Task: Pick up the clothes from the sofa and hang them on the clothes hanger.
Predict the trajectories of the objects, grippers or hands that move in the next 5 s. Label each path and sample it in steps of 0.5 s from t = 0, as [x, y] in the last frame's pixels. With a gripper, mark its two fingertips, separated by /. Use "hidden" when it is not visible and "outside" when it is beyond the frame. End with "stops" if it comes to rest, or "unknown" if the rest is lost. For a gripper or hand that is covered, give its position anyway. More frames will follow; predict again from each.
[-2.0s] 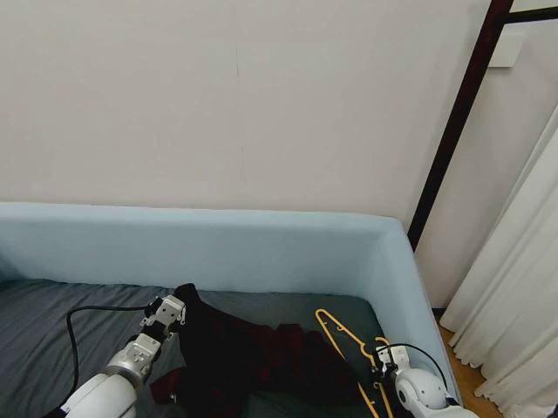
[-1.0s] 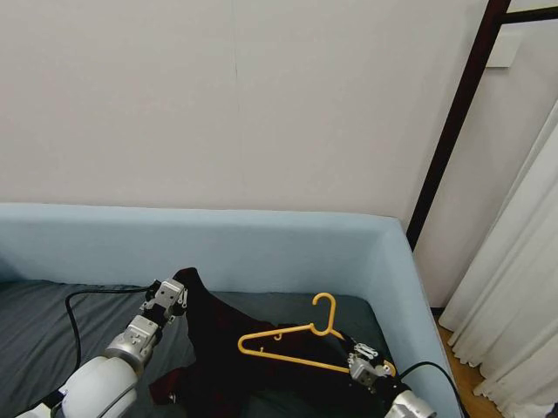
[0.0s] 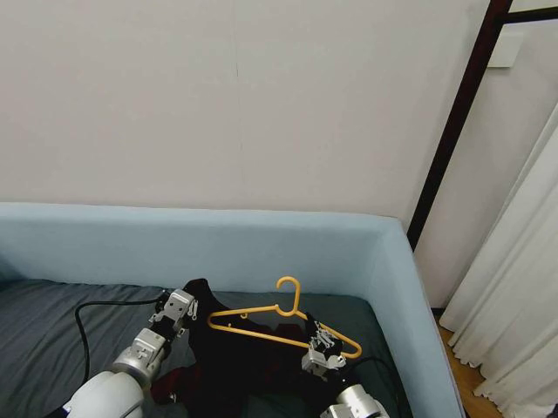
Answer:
yellow plastic clothes hanger: [286, 325] [297, 320] [272, 311] [259, 324] [271, 320] [248, 311] [248, 303] [265, 305] [286, 322] [288, 334] [300, 342]
dark red shirt: [246, 361] [246, 360] [254, 366] [253, 365] [249, 364] [246, 364] [246, 363] [250, 363] [254, 365] stops
robot's left gripper: [198, 282]/[198, 282] [198, 280]/[198, 280] [222, 291]/[222, 291] [223, 287]/[223, 287] [217, 282]/[217, 283] [219, 286]/[220, 286] [228, 293]/[228, 294] [241, 300]/[241, 300] [246, 317]/[246, 317] [238, 312]/[238, 312] [239, 311]/[239, 311]
robot's right gripper: [307, 317]/[307, 318] [318, 312]/[317, 313] [294, 303]/[294, 304] [280, 313]/[279, 314] [298, 307]/[298, 308] [271, 303]/[270, 304] [272, 278]/[271, 279] [293, 295]/[292, 296] [308, 314]/[307, 315] [311, 330]/[310, 331] [323, 340]/[322, 341]

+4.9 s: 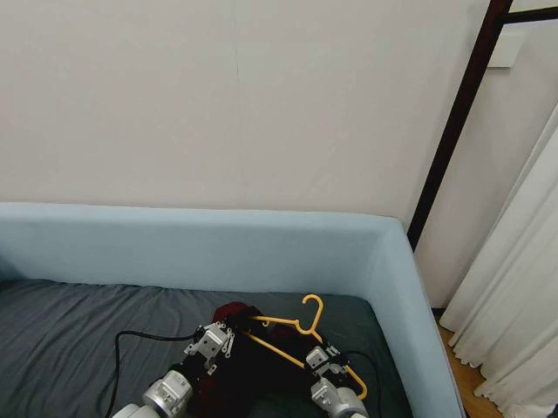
yellow plastic clothes hanger: [299, 342] [306, 342] [295, 337] [260, 322] [258, 290] [255, 258] [242, 266] [228, 274] [217, 280] [211, 284] [205, 284]
dark red shirt: [256, 366] [256, 366] [256, 367] [249, 359] [243, 338] [237, 318] [227, 327] [218, 337] [212, 342] [209, 346] [206, 349]
robot's left gripper: [239, 312]/[239, 312] [235, 306]/[235, 306] [246, 309]/[246, 309] [252, 311]/[252, 311] [250, 310]/[250, 311] [230, 296]/[242, 305] [193, 240]/[220, 271] [164, 232]/[174, 271] [156, 265]/[158, 295] [159, 294]/[159, 304] [163, 306]/[162, 308]
robot's right gripper: [322, 340]/[320, 341] [329, 339]/[328, 340] [316, 332]/[315, 333] [281, 318]/[280, 319] [281, 295]/[280, 296] [284, 254]/[282, 255] [297, 233]/[296, 234] [265, 260]/[264, 261] [243, 270]/[242, 271] [234, 271]/[233, 272] [236, 269]/[231, 274]

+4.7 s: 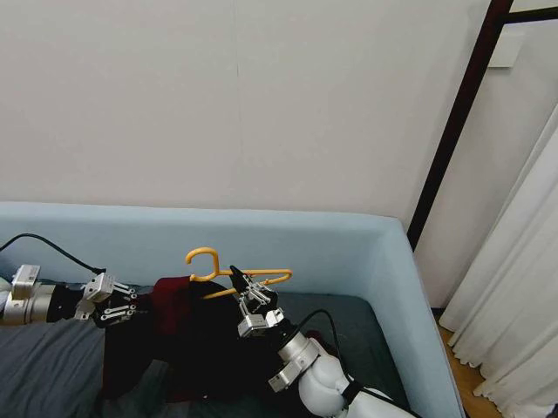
yellow plastic clothes hanger: [210, 286] [201, 283] [193, 281] [192, 284] [191, 288] [192, 288] [191, 289] [192, 293] [189, 298] [186, 296] [189, 301]
dark red shirt: [208, 347] [206, 349] [204, 351] [204, 353] [203, 354] [204, 354] [204, 354] [209, 352] [217, 339] [218, 338] [203, 357]
robot's left gripper: [161, 302]/[161, 304] [159, 304]/[158, 306] [152, 301]/[152, 302] [149, 307]/[149, 307] [149, 307]/[149, 307] [151, 308]/[151, 308] [151, 307]/[151, 307] [153, 310]/[153, 311] [149, 314]/[149, 315] [147, 312]/[147, 312] [150, 316]/[150, 317]
robot's right gripper: [233, 271]/[232, 272] [239, 277]/[226, 288] [284, 299]/[260, 317] [292, 334]/[270, 353] [284, 346]/[265, 371] [272, 357]/[259, 373] [270, 369]/[267, 373] [278, 330]/[278, 330] [302, 262]/[302, 262] [297, 247]/[297, 247] [298, 306]/[298, 306]

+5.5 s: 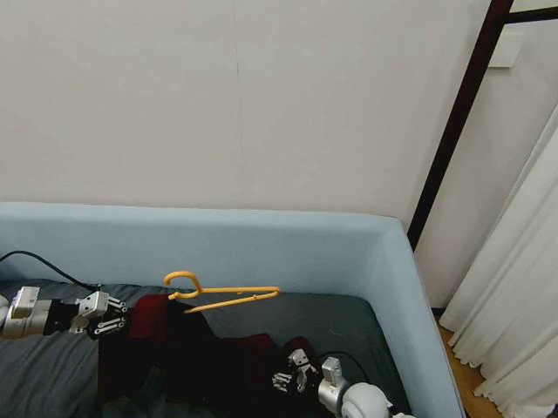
yellow plastic clothes hanger: [191, 302] [191, 300] [188, 300] [187, 300] [186, 298] [188, 294] [192, 301] [195, 300] [199, 298] [202, 297] [204, 301]
dark red shirt: [200, 361] [200, 361] [199, 361] [198, 361] [201, 358] [213, 346] [217, 340] [219, 339] [221, 338] stops
robot's left gripper: [150, 315]/[150, 315] [151, 314]/[151, 315] [148, 313]/[148, 314] [148, 314]/[148, 314] [146, 314]/[146, 314] [150, 308]/[150, 309] [155, 315]/[155, 315] [164, 316]/[164, 316] [165, 309]/[165, 310] [165, 307]/[165, 308] [167, 318]/[167, 319]
robot's right gripper: [276, 359]/[265, 369] [280, 355]/[263, 371] [266, 366]/[260, 372] [263, 368]/[263, 368] [264, 348]/[264, 348] [287, 299]/[287, 299] [292, 271]/[292, 271] [289, 265]/[289, 265] [291, 270]/[291, 270] [296, 272]/[296, 273] [294, 268]/[294, 268]

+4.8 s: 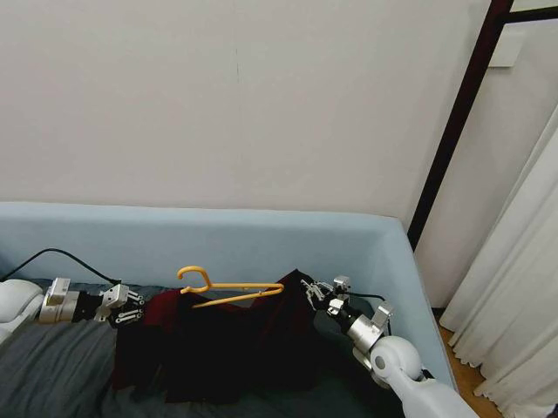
yellow plastic clothes hanger: [201, 297] [208, 308] [221, 301] [224, 276] [224, 265] [218, 276] stops
dark red shirt: [222, 337] [228, 340] [232, 338] [234, 322] [234, 315] [233, 323] stops
robot's left gripper: [164, 308]/[164, 308] [170, 320]/[170, 321] [181, 318]/[181, 318] [189, 287]/[189, 287] [189, 281]/[189, 281] [184, 294]/[184, 295] [180, 297]/[180, 297] [180, 297]/[180, 297] [183, 295]/[183, 296] stops
robot's right gripper: [297, 273]/[297, 273] [290, 267]/[290, 268] [280, 273]/[280, 273] [267, 323]/[267, 323] [253, 346]/[251, 352] [298, 257]/[285, 259] [293, 260]/[277, 268] [292, 265]/[274, 274] [289, 270]/[271, 280] [298, 264]/[279, 270] [291, 263]/[278, 268]

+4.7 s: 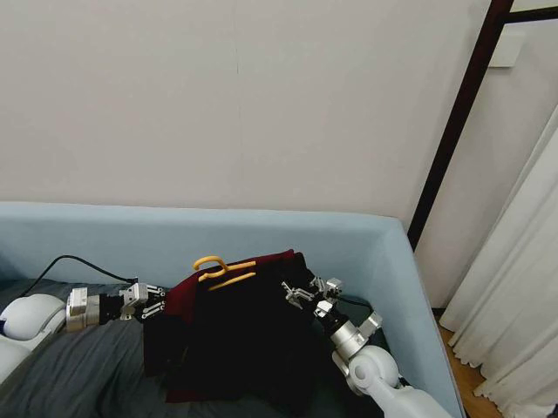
yellow plastic clothes hanger: [220, 279] [219, 280] [218, 281] [218, 280] [220, 278] [223, 278] [226, 278] [231, 279] [231, 280] [232, 280] [239, 281]
dark red shirt: [234, 326] [233, 327] [233, 327] [233, 327] [235, 327] [237, 327] [238, 327] [241, 328] [240, 328] [240, 329] [245, 327]
robot's left gripper: [185, 295]/[185, 296] [187, 296]/[187, 297] [186, 298]/[186, 298] [185, 297]/[185, 298] [186, 294]/[186, 294] [190, 293]/[191, 293] [191, 293]/[191, 293] [197, 294]/[197, 294] [197, 296]/[197, 296] [197, 295]/[197, 295] [203, 297]/[203, 298]
robot's right gripper: [298, 265]/[280, 271] [289, 262]/[279, 266] [285, 263]/[285, 263] [291, 265]/[288, 266] [296, 274]/[283, 279] [301, 280]/[281, 289] [295, 273]/[275, 282] [291, 270]/[271, 279] [291, 264]/[278, 270] [285, 271]/[284, 272] [288, 260]/[288, 260]

